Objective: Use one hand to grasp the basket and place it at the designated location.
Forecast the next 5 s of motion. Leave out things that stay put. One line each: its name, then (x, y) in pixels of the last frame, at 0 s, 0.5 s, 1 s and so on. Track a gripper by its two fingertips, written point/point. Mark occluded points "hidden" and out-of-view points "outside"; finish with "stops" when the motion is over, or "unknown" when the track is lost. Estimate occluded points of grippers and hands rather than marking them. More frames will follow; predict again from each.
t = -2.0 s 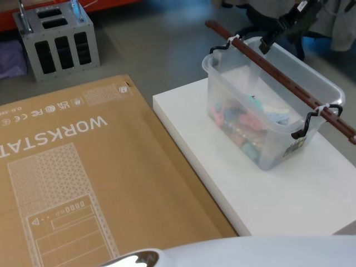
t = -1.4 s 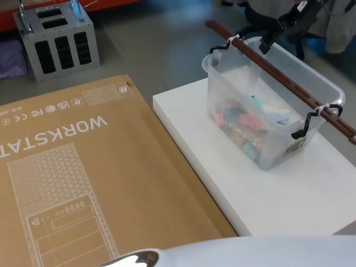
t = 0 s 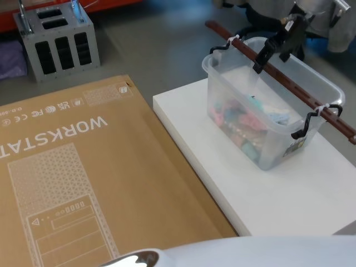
clear plastic basket with brown handle bar: (269, 100) (269, 100) (269, 100) (269, 100) (269, 100) (270, 99) (269, 93) (266, 79) (260, 70) (245, 63) (230, 70)
black two-finger gripper: (256, 71)/(283, 60) (254, 83)/(280, 70) (252, 93)/(276, 80) (255, 93)/(273, 85) (263, 90)/(271, 86) (268, 88)/(273, 85) (267, 82)/(273, 80) (266, 70)/(272, 67) (260, 58)/(265, 55) (246, 50)/(251, 46) (232, 57)/(236, 53)

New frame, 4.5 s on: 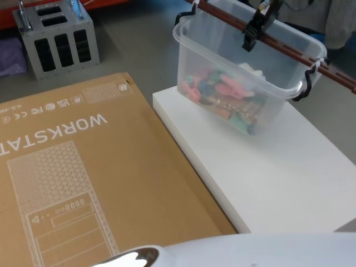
clear plastic basket with brown handle bar: (245, 63) (230, 70) (214, 81) (199, 86) (184, 90) (172, 100) (164, 120) (153, 135) (143, 144) (133, 148) (120, 157)
black two-finger gripper: (246, 50)/(251, 46) (232, 57)/(236, 53) (216, 67)/(219, 63) (201, 73)/(204, 69) (185, 78)/(188, 74) (175, 89)/(177, 84) (173, 107)/(168, 103) (165, 121)/(157, 117) (155, 131)/(147, 125) (145, 137)/(137, 131) (132, 146)/(125, 141)

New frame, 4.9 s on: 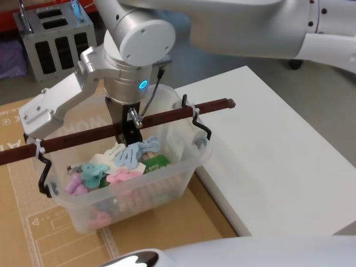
clear plastic basket with brown handle bar: (121, 156) (116, 162) (117, 168) (117, 175) (117, 175) (117, 176) (118, 176) (118, 176) (116, 173) stops
black two-finger gripper: (133, 144)/(126, 139) (127, 154)/(120, 148) (126, 160)/(119, 154) (122, 169)/(117, 162) (122, 173)/(116, 160) (121, 177)/(115, 159) (124, 183)/(115, 154) (126, 181)/(115, 147) (122, 165)/(114, 134) (120, 149)/(114, 120) (120, 133)/(114, 106)

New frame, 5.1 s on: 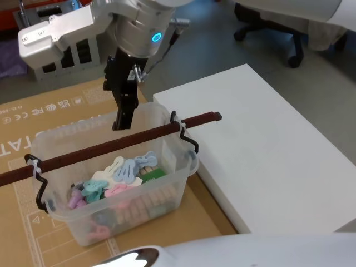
black two-finger gripper: (120, 130)/(115, 103) (120, 126)/(115, 99) (122, 137)/(116, 109) (124, 148)/(117, 120) (124, 157)/(116, 127) (121, 162)/(113, 132) (119, 168)/(111, 137) (125, 173)/(115, 142) (129, 178)/(119, 146) (127, 181)/(117, 150) (124, 177)/(116, 152)

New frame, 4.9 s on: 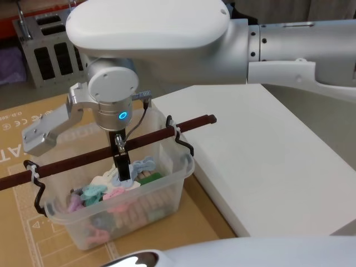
clear plastic basket with brown handle bar: (112, 175) (115, 173) (116, 171) (113, 160) (111, 149) (114, 127) (122, 104) (138, 92) (162, 82) (186, 71) (211, 64)
black two-finger gripper: (125, 180)/(116, 151) (123, 167)/(118, 154) (123, 159)/(120, 153) (122, 147)/(120, 141) (121, 134)/(121, 129) (123, 118)/(124, 113) (131, 95)/(134, 90) (146, 82)/(149, 76) (170, 71)/(174, 66) (194, 60)/(198, 56) (218, 54)/(223, 50)

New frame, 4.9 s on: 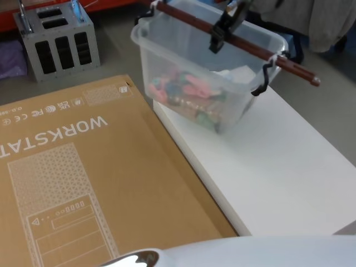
clear plastic basket with brown handle bar: (206, 62) (234, 72) (254, 84) (262, 97) stops
black two-finger gripper: (213, 52)/(218, 48) (239, 61)/(244, 58) (257, 72)/(263, 69) (263, 85)/(269, 82) (264, 91)/(271, 89) (264, 93)/(272, 90) (258, 93)/(274, 88) (251, 89)/(278, 80) (252, 76)/(283, 67) (254, 62)/(286, 53) (255, 55)/(287, 46)

